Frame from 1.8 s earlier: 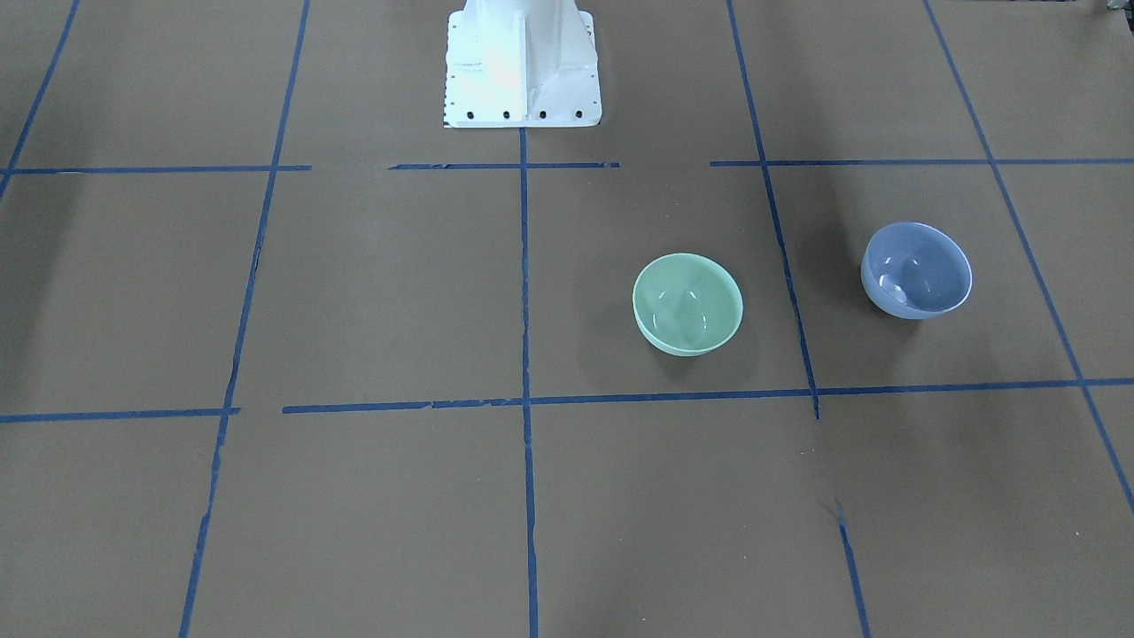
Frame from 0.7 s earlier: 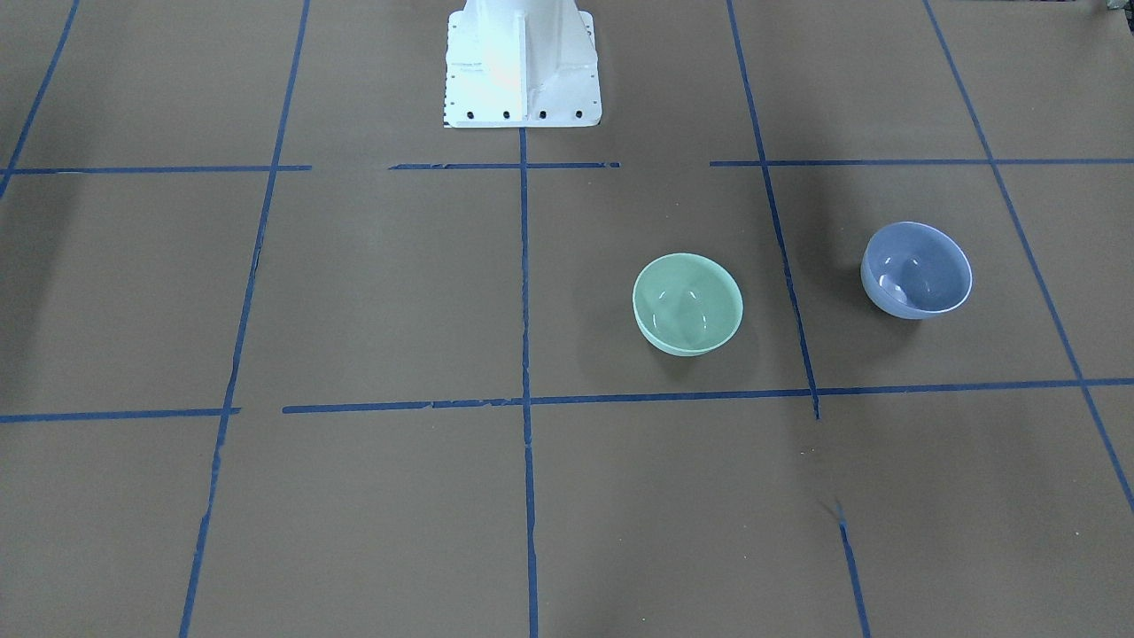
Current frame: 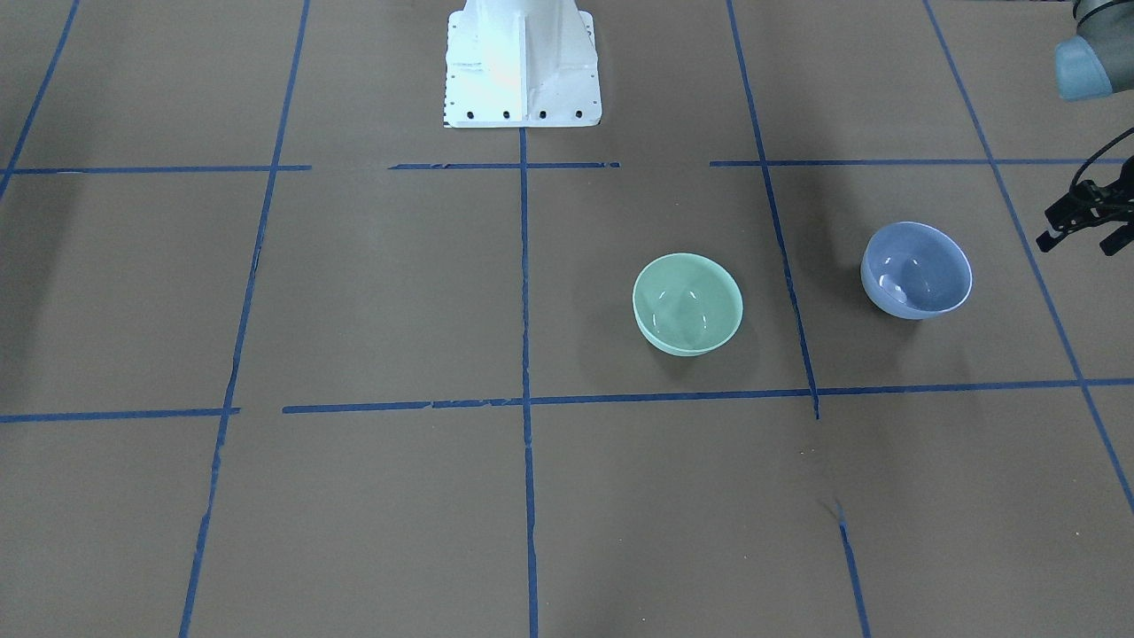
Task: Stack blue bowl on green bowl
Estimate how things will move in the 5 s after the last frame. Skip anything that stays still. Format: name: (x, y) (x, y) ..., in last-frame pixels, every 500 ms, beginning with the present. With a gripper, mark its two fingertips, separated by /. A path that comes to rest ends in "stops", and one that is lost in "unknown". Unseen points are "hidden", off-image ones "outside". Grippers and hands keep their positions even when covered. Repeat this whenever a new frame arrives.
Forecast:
blue bowl: (916, 271) (916, 271) (916, 271) (918, 257) (919, 243) (943, 213) (973, 178) (867, 193) (735, 223) (717, 253) (699, 284)
robot's left gripper: (1100, 252)/(1041, 248) (1020, 252)/(967, 249) (987, 263)/(935, 260) (962, 270)/(937, 268) (953, 256)/(951, 255) (1015, 210)/(1012, 210) (1049, 178)/(1046, 178) (886, 170)/(883, 170) (778, 231)/(775, 231) (741, 266)/(738, 266) (736, 272)/(732, 272)

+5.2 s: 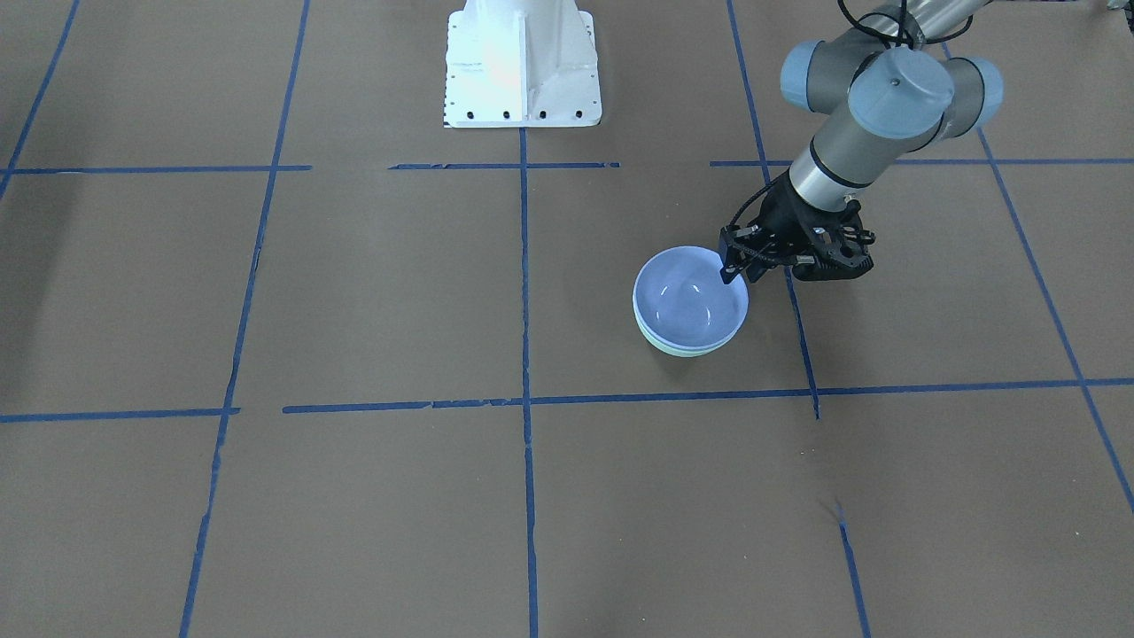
robot's left gripper: (746, 276)/(726, 277) (771, 274)/(717, 274) (845, 292)/(781, 281) (1013, 296)/(938, 279) outside/(1101, 248) outside outside outside outside stops

